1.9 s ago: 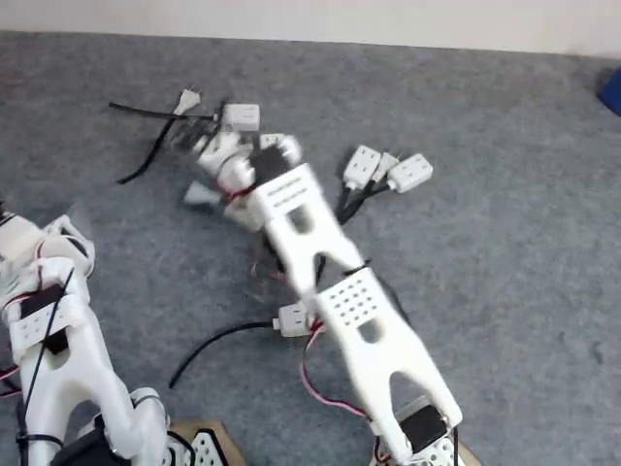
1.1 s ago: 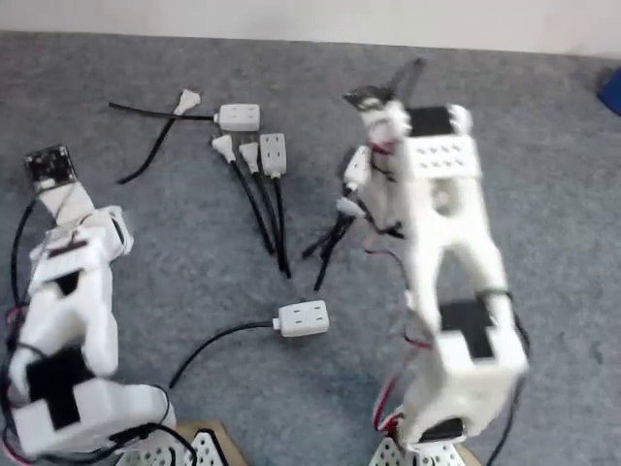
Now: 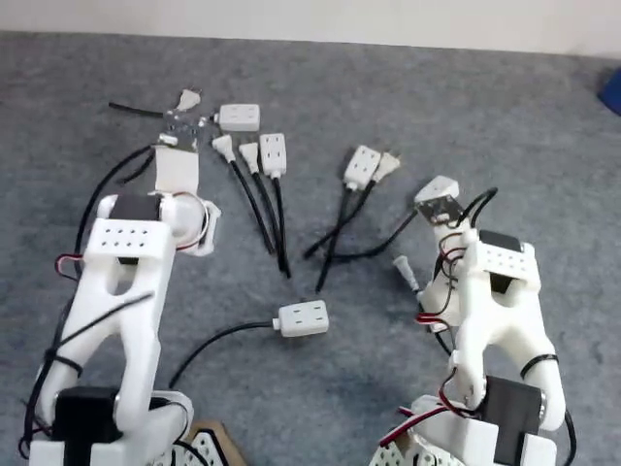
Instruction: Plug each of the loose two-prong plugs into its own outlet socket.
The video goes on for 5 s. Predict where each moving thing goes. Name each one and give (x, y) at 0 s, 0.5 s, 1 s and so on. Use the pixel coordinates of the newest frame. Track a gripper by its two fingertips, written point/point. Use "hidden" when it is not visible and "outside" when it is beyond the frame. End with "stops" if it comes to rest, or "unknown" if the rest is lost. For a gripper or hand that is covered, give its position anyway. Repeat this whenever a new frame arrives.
white two-prong plug: (405, 271) (405, 256) hidden hidden hidden hidden hidden hidden hidden (291, 289) (291, 292)
left gripper: (208, 233)/(160, 228) (212, 238)/(163, 233) (210, 238)/(162, 233) (209, 238)/(162, 233) (209, 238)/(161, 233) (209, 238)/(162, 233) (209, 239)/(162, 234) (209, 237)/(161, 232) (233, 251)/(174, 233) (274, 277)/(195, 237) (285, 285)/(201, 239)
right gripper: (412, 296)/(432, 277) (419, 277)/(446, 257) (409, 274)/(438, 256) (398, 272)/(429, 254) (390, 269)/(421, 253) (392, 267)/(417, 253) (394, 265)/(413, 253) (377, 273)/(392, 262) (338, 285)/(352, 272) (294, 293)/(307, 280) (284, 298)/(297, 284)

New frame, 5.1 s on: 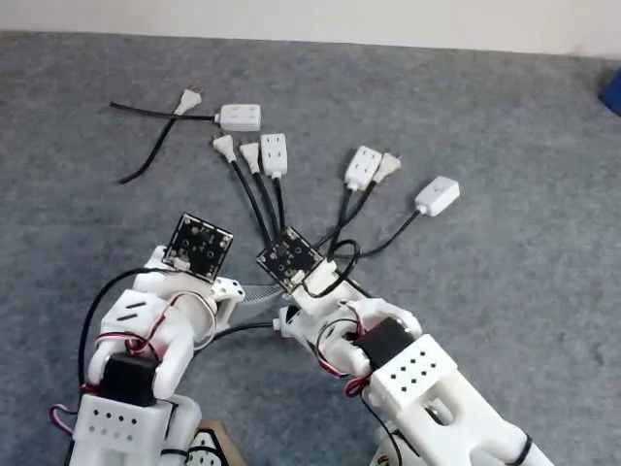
left gripper: (285, 286)/(202, 240) (277, 284)/(194, 238) (274, 293)/(199, 243) (275, 296)/(204, 246) (283, 286)/(203, 240) (276, 280)/(195, 236) (275, 272)/(191, 233) (245, 243)/(155, 223) (222, 223)/(121, 218) stops
right gripper: (284, 298)/(297, 284) (281, 293)/(294, 280) (287, 287)/(299, 273) (291, 284)/(304, 270) (287, 295)/(300, 282) (279, 297)/(292, 283) (277, 289)/(289, 276) (288, 294)/(301, 281) (299, 316)/(313, 304) stops

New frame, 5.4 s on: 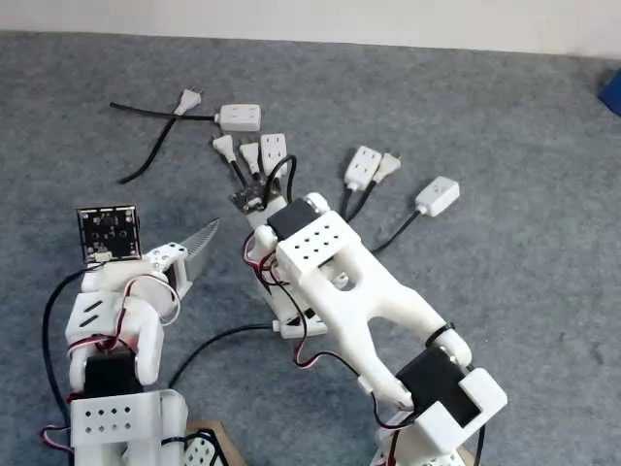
white outlet socket: (303, 319) (303, 319) (303, 319) (303, 319) (303, 318) (305, 316) (305, 315) (307, 313) (310, 311) stops
left gripper: (219, 218)/(118, 217) (220, 217)/(118, 217) (220, 217)/(118, 217) (219, 215)/(118, 217) (219, 215)/(118, 217) (220, 215)/(118, 217) (220, 216)/(118, 217) (226, 232)/(138, 224) (240, 272)/(186, 239) (254, 312)/(235, 254) (269, 333)/(264, 269)
right gripper: (295, 317)/(310, 306) (296, 319)/(311, 308) (295, 317)/(310, 306) (293, 320)/(309, 309) (294, 318)/(309, 307) (296, 315)/(311, 304) (296, 316)/(311, 304) (320, 302)/(338, 291) (377, 272)/(403, 261) (435, 241)/(467, 231) (448, 248)/(487, 240)

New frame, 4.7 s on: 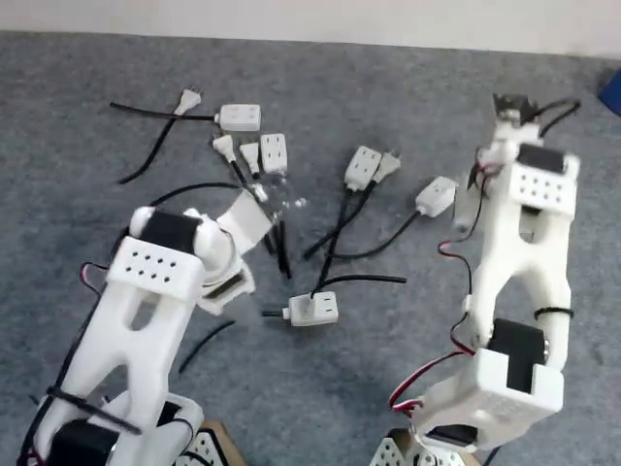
white outlet socket: (312, 309) (312, 309) (312, 309) (312, 309) (315, 305) (317, 294) hidden hidden hidden hidden (36, 133)
white two-prong plug: (308, 306) (308, 306) (308, 306) (308, 306) hidden hidden hidden hidden hidden hidden (58, 137)
left gripper: (260, 328)/(254, 260) (276, 337)/(270, 275) (289, 344)/(284, 288) (296, 334)/(290, 291) (306, 328)/(297, 290) (312, 313)/(305, 280) (264, 267)/(252, 240) (113, 200)/(93, 179) (16, 156)/(5, 143) (18, 146)/(6, 134) (39, 146)/(17, 134)
right gripper: (458, 229)/(493, 218) (441, 261)/(483, 255) (424, 286)/(473, 283) (416, 284)/(465, 280) (415, 283)/(464, 280) (415, 283)/(464, 280) (415, 282)/(464, 278) stops

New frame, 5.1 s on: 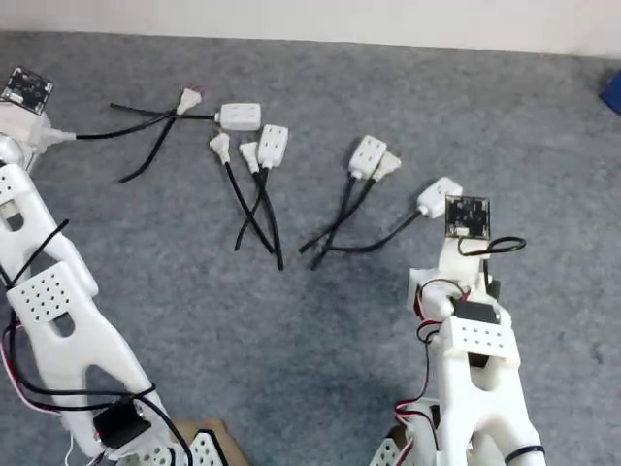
white two-prong plug: (221, 147) (221, 147) (221, 147) hidden hidden hidden hidden (198, 157) (198, 157) (198, 157) hidden
left gripper: (44, 146)/(19, 134) (82, 139)/(49, 125) (179, 141)/(145, 122) (286, 155)/(254, 136) (283, 160)/(252, 144) (270, 155)/(246, 141) (282, 171)/(263, 156) (294, 186)/(279, 171) (277, 223)/(268, 201) (248, 227)/(236, 196) (251, 172)/(226, 145)

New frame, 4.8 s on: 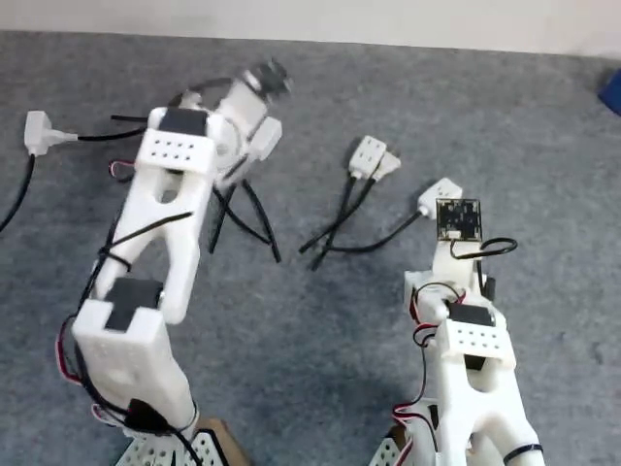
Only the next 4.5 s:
white outlet socket: (265, 138) hidden hidden hidden hidden hidden hidden hidden hidden (303, 301)
left gripper: (244, 177)/(218, 148) (260, 165)/(237, 141) (278, 172)/(258, 151) (293, 239)/(280, 213) (298, 328)/(294, 298) (303, 355)/(305, 324) (307, 319)/(310, 290) (307, 304)/(309, 275) (306, 314)/(308, 278) (305, 324)/(308, 280)
right gripper: (407, 284)/(455, 281) (406, 286)/(454, 282) (406, 286)/(454, 282) (406, 286)/(454, 282) (406, 286)/(454, 282) (408, 286)/(457, 282) (433, 286)/(481, 288) (460, 267)/(509, 275) (463, 264)/(514, 272) (456, 277)/(506, 283)

